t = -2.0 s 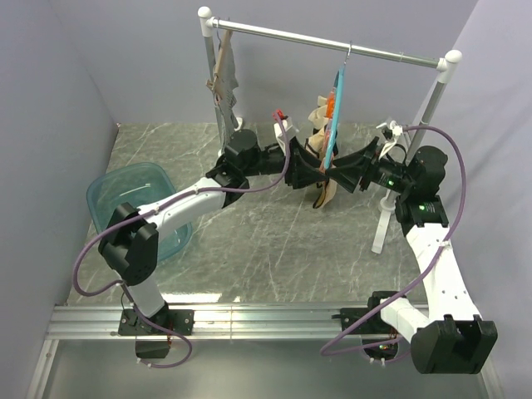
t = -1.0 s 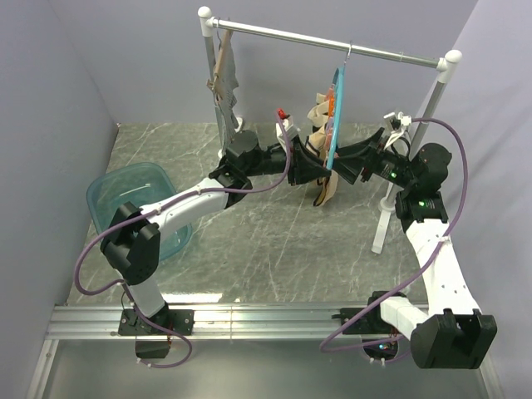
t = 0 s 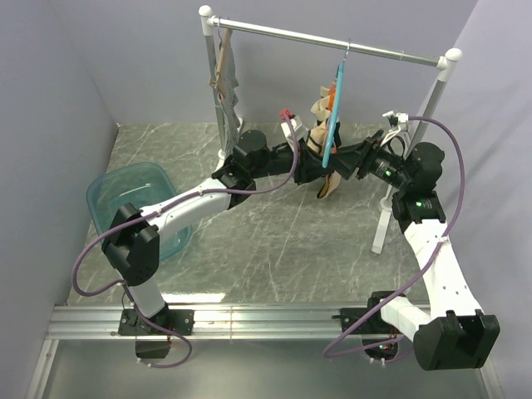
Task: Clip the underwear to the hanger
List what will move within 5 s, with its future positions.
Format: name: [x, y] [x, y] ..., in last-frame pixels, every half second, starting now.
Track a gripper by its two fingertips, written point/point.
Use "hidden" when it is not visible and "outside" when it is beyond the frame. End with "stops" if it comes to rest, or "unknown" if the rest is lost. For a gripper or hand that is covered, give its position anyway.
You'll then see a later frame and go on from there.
blue clip hanger: [334, 113] [334, 110] [328, 108] [328, 108] [328, 107] [323, 104] [314, 103] stops
beige underwear with navy trim: [325, 160] [319, 158] [311, 156] [308, 154] [310, 155] [303, 155] stops
black underwear with beige waistband: [324, 116] [317, 112] [305, 114] [307, 113] [309, 114] [301, 117] [282, 124] stops
robot's left gripper: [332, 165]/[334, 169] [332, 166]/[334, 170] [310, 171]/[317, 185] [299, 196]/[296, 223] [311, 202]/[302, 222] [296, 203]/[300, 228] [297, 194]/[307, 213] [308, 196]/[319, 211] [305, 189]/[319, 201] [306, 195]/[319, 204] [306, 190]/[318, 200]
robot's right gripper: [324, 155]/[335, 150] [328, 153]/[331, 151] [327, 153]/[330, 151] [327, 153]/[330, 152] [327, 154]/[329, 152] [328, 148]/[330, 147] [330, 144]/[332, 143] stops

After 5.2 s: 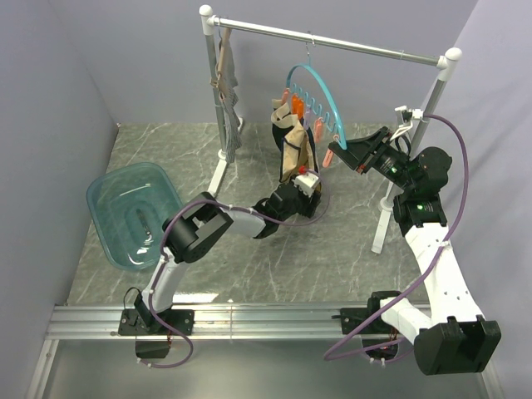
blue clip hanger: [316, 103] [316, 103] [316, 103] [316, 102] [317, 102] [317, 103] [319, 103] [321, 103] [325, 103] stops
beige underwear with navy trim: [299, 155] [299, 157] [305, 160] [311, 162] [312, 162] [315, 163] [319, 163] [320, 163] [323, 162] stops
black underwear with beige waistband: [285, 126] [285, 126] [285, 126] [287, 122] [290, 114] [296, 107] [303, 102] [308, 98] [317, 95] [323, 94] [324, 95]
robot's left gripper: [307, 191]/[320, 201] [316, 195]/[316, 196] [319, 197]/[319, 197] [320, 190]/[320, 190] [324, 185]/[324, 185] [326, 178]/[326, 178] stops
robot's right gripper: [331, 143]/[333, 142] [331, 143]/[333, 142] [332, 144]/[333, 143] [331, 145]/[334, 144] [326, 149]/[328, 148] stops

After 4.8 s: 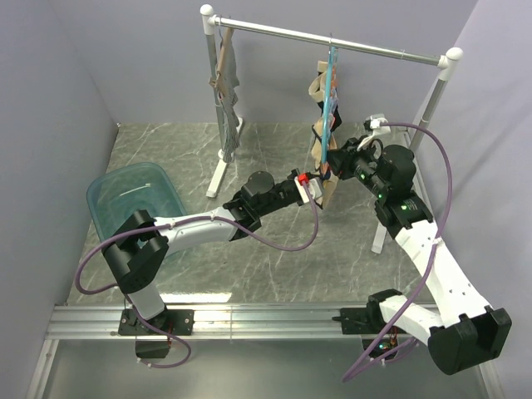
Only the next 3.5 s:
beige underwear with navy trim: [325, 162] [326, 162] [324, 163] [325, 165] [333, 172] [316, 171] [317, 170] [321, 170]
black underwear with beige waistband: [324, 96] [323, 95] [314, 101] [291, 116] [306, 119] [291, 115] stops
robot's left gripper: [328, 176]/[328, 176] [331, 169]/[331, 169] [331, 169]/[331, 169] [326, 170]/[331, 181] [318, 174]/[330, 201] [293, 177]/[311, 202] [226, 164]/[250, 173] [184, 191]/[212, 198]
robot's right gripper: [326, 152]/[329, 151] [327, 153]/[330, 152] [322, 156]/[337, 153] [325, 158]/[347, 155] [341, 158]/[366, 155] [345, 172]/[370, 164] [335, 198]/[359, 187] [336, 217]/[360, 206]

